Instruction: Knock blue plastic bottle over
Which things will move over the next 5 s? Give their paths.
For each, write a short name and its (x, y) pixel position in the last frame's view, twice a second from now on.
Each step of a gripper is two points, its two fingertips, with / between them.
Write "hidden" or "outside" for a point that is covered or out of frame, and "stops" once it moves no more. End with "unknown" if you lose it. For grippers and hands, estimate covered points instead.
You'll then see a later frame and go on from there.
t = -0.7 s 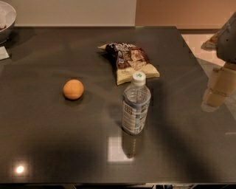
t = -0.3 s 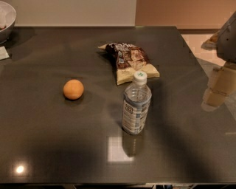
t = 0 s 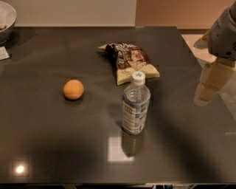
clear plastic bottle with blue label: (136, 105) (135, 105) (136, 105) (136, 104) (136, 104) (136, 104) (136, 104) (135, 103) (138, 96) (144, 88) (152, 84)
robot gripper: (199, 103)/(195, 45) (184, 100)/(179, 47) (176, 104)/(166, 51) (170, 112)/(154, 58) (162, 120)/(144, 65) (157, 126)/(138, 69) (150, 122)/(136, 77) (141, 113)/(135, 86) (140, 104)/(137, 82) (142, 96)/(140, 75) (146, 91)/(143, 72)

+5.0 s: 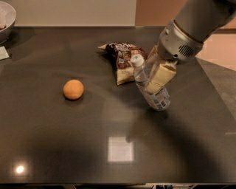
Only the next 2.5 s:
clear plastic bottle with blue label: (152, 84) (153, 90) (153, 98) (151, 104) (148, 107) (147, 116)
robot gripper: (146, 91)/(143, 72) (149, 98)/(145, 78) (149, 108)/(146, 87) (147, 116)/(145, 95) (144, 120)/(142, 97) (148, 135)/(135, 90)

